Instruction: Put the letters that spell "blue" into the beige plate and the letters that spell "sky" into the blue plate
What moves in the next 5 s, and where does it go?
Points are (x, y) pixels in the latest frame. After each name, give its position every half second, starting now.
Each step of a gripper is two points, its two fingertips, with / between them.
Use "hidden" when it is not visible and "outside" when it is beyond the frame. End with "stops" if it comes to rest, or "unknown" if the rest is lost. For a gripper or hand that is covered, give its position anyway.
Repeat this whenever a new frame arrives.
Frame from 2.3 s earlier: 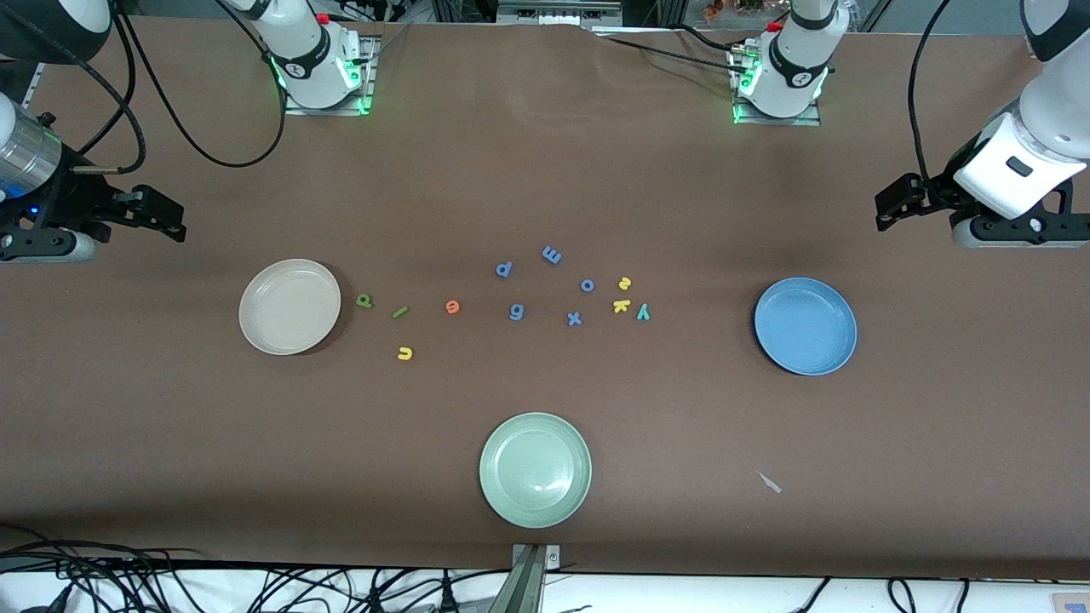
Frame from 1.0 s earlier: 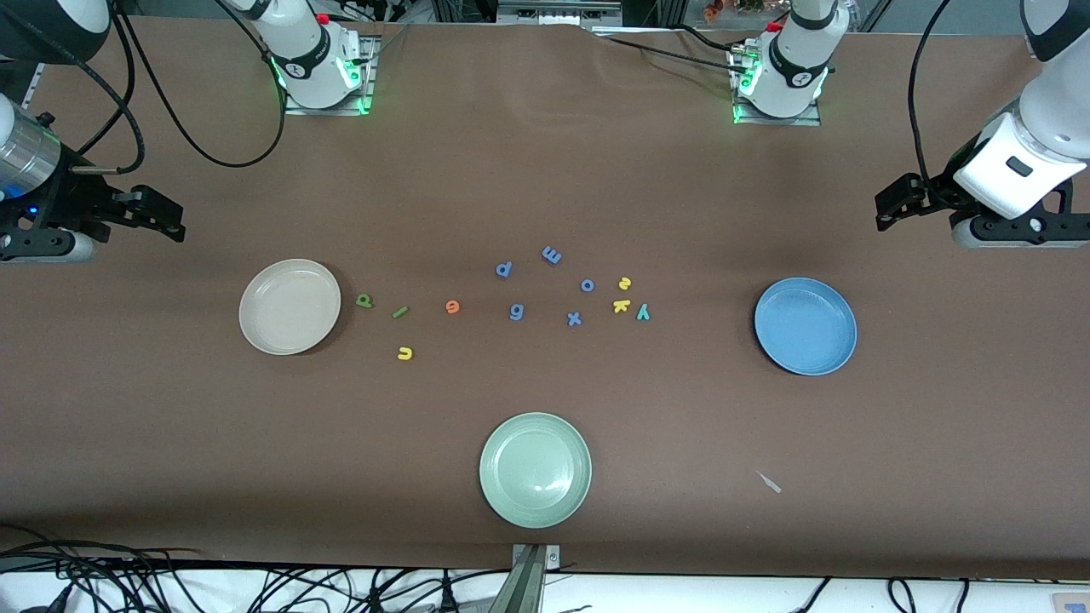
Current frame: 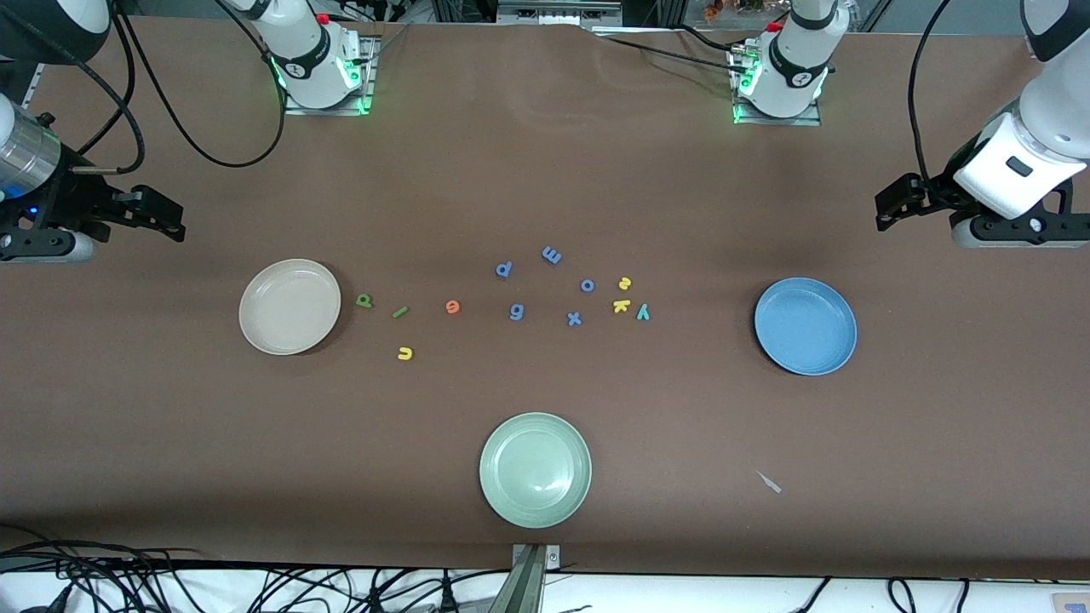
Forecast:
robot's left gripper: (880, 224)/(946, 223) (880, 224)/(946, 223) (880, 224)/(946, 223) (849, 229)/(913, 232) (762, 236)/(821, 248) (687, 278)/(738, 294) (636, 283)/(678, 310) (603, 281)/(627, 322) (605, 283)/(619, 325) (612, 279)/(624, 320) (613, 291)/(622, 323)
robot's right gripper: (111, 236)/(180, 235) (111, 236)/(180, 235) (111, 236)/(180, 235) (111, 236)/(180, 235) (111, 236)/(179, 235) (110, 236)/(178, 236) (92, 229)/(162, 229) (174, 242)/(236, 238) (241, 262)/(296, 254) (283, 295)/(331, 286) (330, 312)/(374, 303)

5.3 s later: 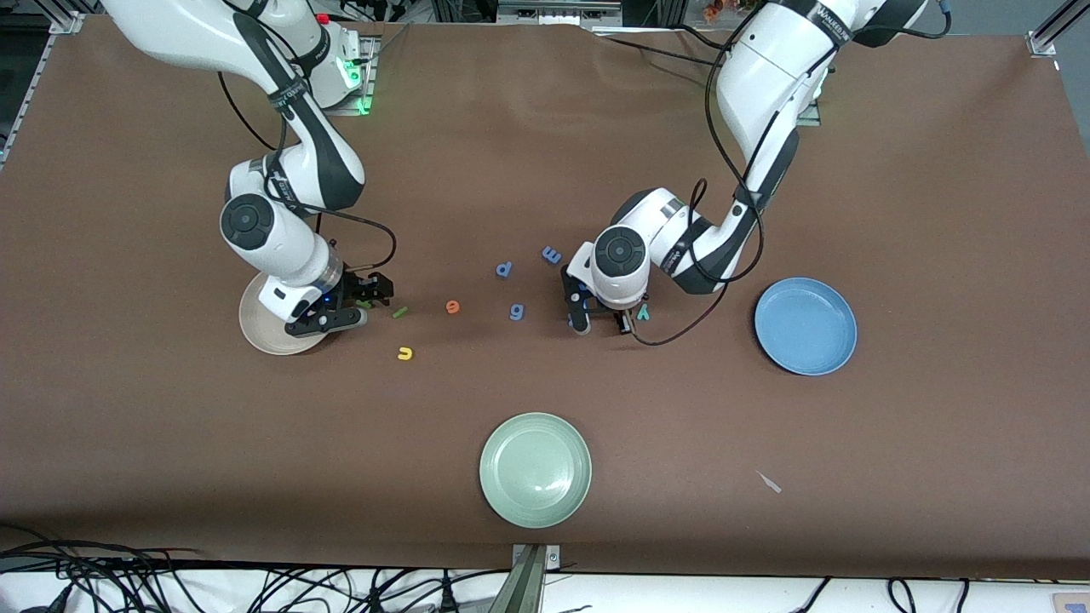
robot's left gripper: (614, 297)/(620, 319) (615, 302)/(618, 313) (636, 310)/(640, 321) (730, 322)/(737, 332) (793, 315)/(802, 325) (789, 305)/(801, 316) (769, 293)/(806, 323) (690, 271)/(737, 287) (614, 258)/(657, 270) (609, 270)/(638, 281) (609, 273)/(633, 283)
robot's right gripper: (342, 310)/(385, 302) (347, 303)/(389, 296) (344, 303)/(384, 296) (347, 301)/(384, 294) (351, 302)/(384, 296) (347, 306)/(376, 299) (349, 306)/(372, 301) (353, 306)/(368, 302) (347, 303)/(361, 299) (289, 308)/(306, 302) (313, 300)/(344, 293)

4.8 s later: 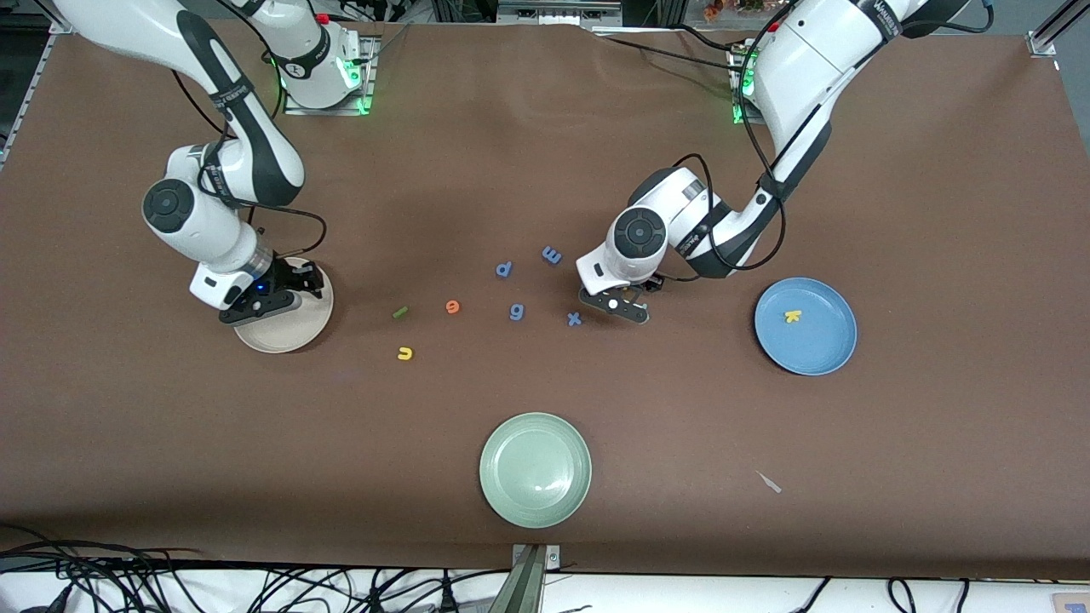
green letter l: (400, 312) (400, 312) (400, 312) hidden hidden hidden hidden hidden hidden hidden (281, 320)
robot's left gripper: (608, 273)/(635, 283) (610, 274)/(631, 282) (618, 280)/(628, 283) (636, 283)/(645, 286) (734, 294)/(744, 299) (787, 298)/(797, 303) (770, 307)/(790, 316) (734, 304)/(777, 326) (649, 291)/(693, 307) (618, 296)/(661, 306) (618, 305)/(654, 313)
robot's right gripper: (288, 304)/(318, 295) (376, 291)/(406, 288) (394, 300)/(423, 299) (383, 310)/(412, 313) (390, 310)/(416, 315) (389, 313)/(409, 317) (396, 315)/(400, 316) (309, 315)/(313, 314) (280, 304)/(307, 302) (364, 311)/(392, 313) (388, 353)/(416, 353)

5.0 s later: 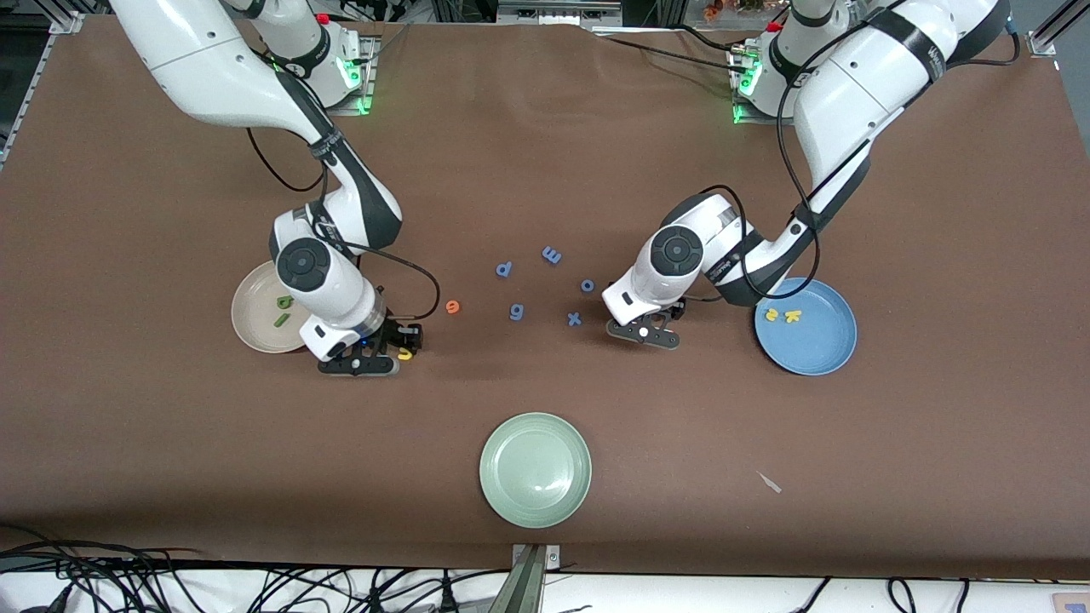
yellow letter u: (405, 354) hidden hidden hidden (404, 335) (403, 335) (399, 334) (309, 312) (305, 301) stops
robot's left gripper: (617, 304)/(656, 313) (629, 309)/(648, 314) (634, 312)/(646, 314) (679, 322)/(691, 325) (780, 325)/(793, 331) (809, 320)/(820, 326) (801, 320)/(834, 338) (794, 302)/(840, 331) (832, 267)/(887, 296) (869, 263)/(933, 281) (879, 260)/(945, 270)
robot's right gripper: (386, 351)/(414, 351) (392, 362)/(418, 362) (403, 363)/(412, 363) (397, 357)/(410, 357) (387, 335)/(414, 337) (390, 333)/(411, 334) (394, 333)/(407, 334) (302, 315)/(316, 313) (285, 285)/(317, 281) (369, 283)/(400, 286) (437, 292)/(466, 299)

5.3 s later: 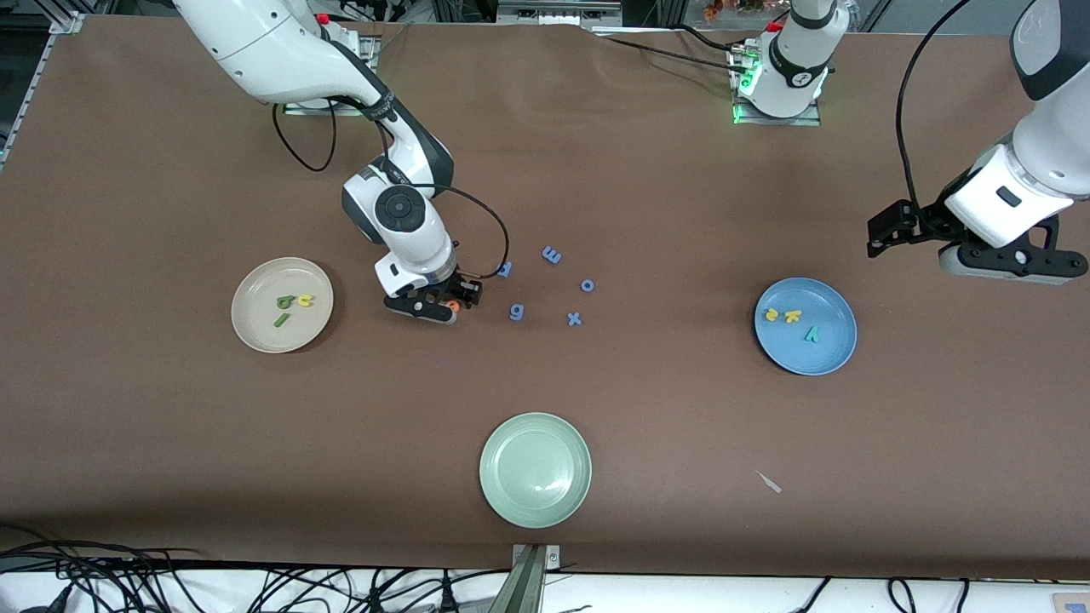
orange letter e: (453, 306) (453, 306) (427, 303) (372, 297) (317, 290) (286, 286) stops
robot's left gripper: (871, 251)/(936, 257) (892, 239)/(956, 240) (918, 243)/(981, 240) (912, 244)/(975, 243) (911, 244)/(974, 243) (899, 243)/(963, 243) (899, 243)/(963, 244) (897, 243)/(961, 244) stops
robot's right gripper: (440, 297)/(469, 304) (442, 303)/(465, 308) (447, 307)/(459, 309) (358, 315)/(373, 315) (256, 284)/(281, 281) (238, 281)/(290, 275) (208, 236)/(269, 233) (188, 199)/(252, 194) (165, 205)/(226, 200) (150, 209)/(214, 203) (130, 209)/(194, 207)

